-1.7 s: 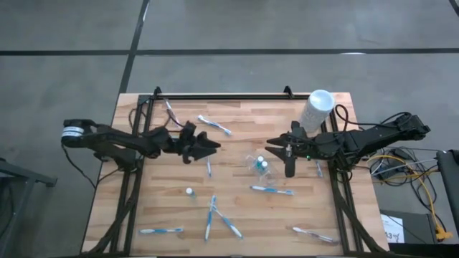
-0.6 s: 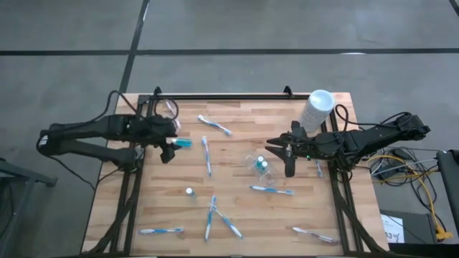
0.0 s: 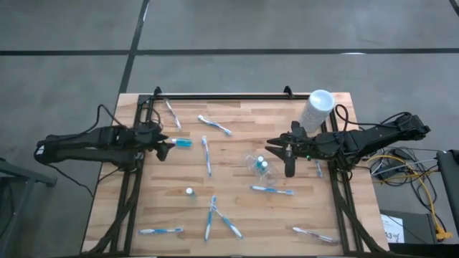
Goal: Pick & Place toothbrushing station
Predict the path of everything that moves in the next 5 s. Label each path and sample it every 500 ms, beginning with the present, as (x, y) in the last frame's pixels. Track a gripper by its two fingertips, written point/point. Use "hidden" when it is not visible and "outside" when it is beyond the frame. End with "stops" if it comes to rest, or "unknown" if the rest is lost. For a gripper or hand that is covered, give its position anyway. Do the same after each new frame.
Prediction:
robot's left gripper: (167, 137)/(174, 143) (173, 144)/(178, 148) (173, 134)/(179, 137) (171, 134)/(178, 136) (171, 137)/(179, 139) (168, 138)/(175, 133) (172, 135)/(177, 127) (178, 134)/(182, 126) (178, 131)/(181, 122) (177, 133)/(180, 124) (175, 139)/(178, 129)

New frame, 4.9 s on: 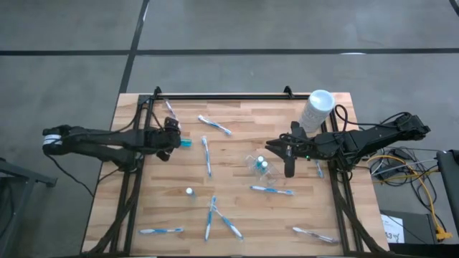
robot's left gripper: (176, 138)/(179, 128) (174, 145)/(178, 136) (170, 143)/(175, 134) (171, 145)/(177, 136) (170, 144)/(176, 135) (170, 146)/(175, 136) (172, 146)/(176, 137) (171, 146)/(175, 139) (173, 145)/(176, 139) (174, 144)/(176, 140) (179, 146)/(181, 142)

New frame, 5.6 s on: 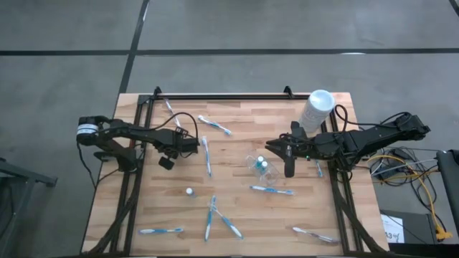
robot's left gripper: (176, 149)/(178, 145) (176, 150)/(178, 146) (175, 150)/(178, 146) (172, 151)/(175, 147) (172, 152)/(175, 147) (174, 152)/(176, 147) (178, 153)/(182, 145) (179, 153)/(183, 145) (179, 153)/(183, 145) (181, 151)/(185, 142) (185, 150)/(191, 143)

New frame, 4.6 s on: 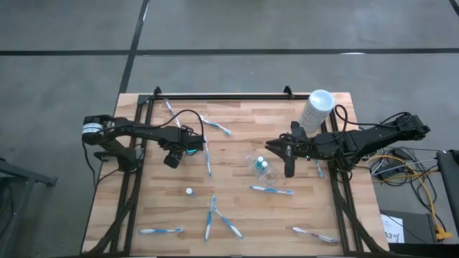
robot's left gripper: (180, 150)/(184, 141) (185, 150)/(192, 144) (186, 154)/(193, 149) (183, 152)/(190, 147) (183, 145)/(189, 138) (181, 142)/(185, 134) (181, 140)/(185, 132) stops

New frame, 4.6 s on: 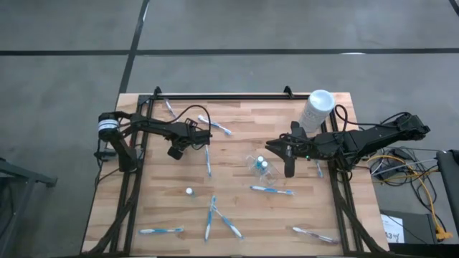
small blue mouthwash bottle: hidden hidden hidden (199, 137) (202, 131) (203, 128) hidden hidden hidden hidden hidden
robot's left gripper: (182, 139)/(186, 132) (183, 138)/(185, 134) (185, 136)/(187, 132) (188, 131)/(191, 128) (192, 118)/(195, 115) (192, 116)/(196, 113) (194, 120)/(199, 118) (200, 120)/(205, 119) (206, 116)/(211, 116) (215, 118)/(220, 119) (227, 119)/(232, 121)

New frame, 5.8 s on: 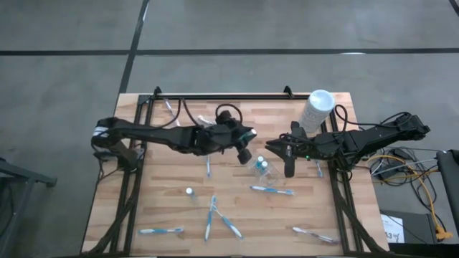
small blue mouthwash bottle: (247, 137) (242, 138) (242, 143) (242, 148) (242, 148) (243, 148) (243, 147) (243, 141) (242, 135) stops
robot's left gripper: (250, 126)/(253, 131) (247, 125)/(249, 131) (245, 139)/(245, 146) (244, 137)/(245, 143) (245, 137)/(245, 143) (245, 137)/(245, 143) (245, 137)/(245, 143) (244, 128)/(245, 135) (241, 121)/(243, 127) stops
robot's right gripper: (265, 147)/(266, 144) (266, 147)/(266, 143) (264, 147)/(265, 144) (260, 150)/(260, 148) (255, 149)/(255, 146) (254, 152)/(255, 146) (254, 155)/(256, 143) (247, 159)/(250, 147) (240, 146)/(247, 136) (234, 140)/(243, 129) (237, 136)/(243, 129)

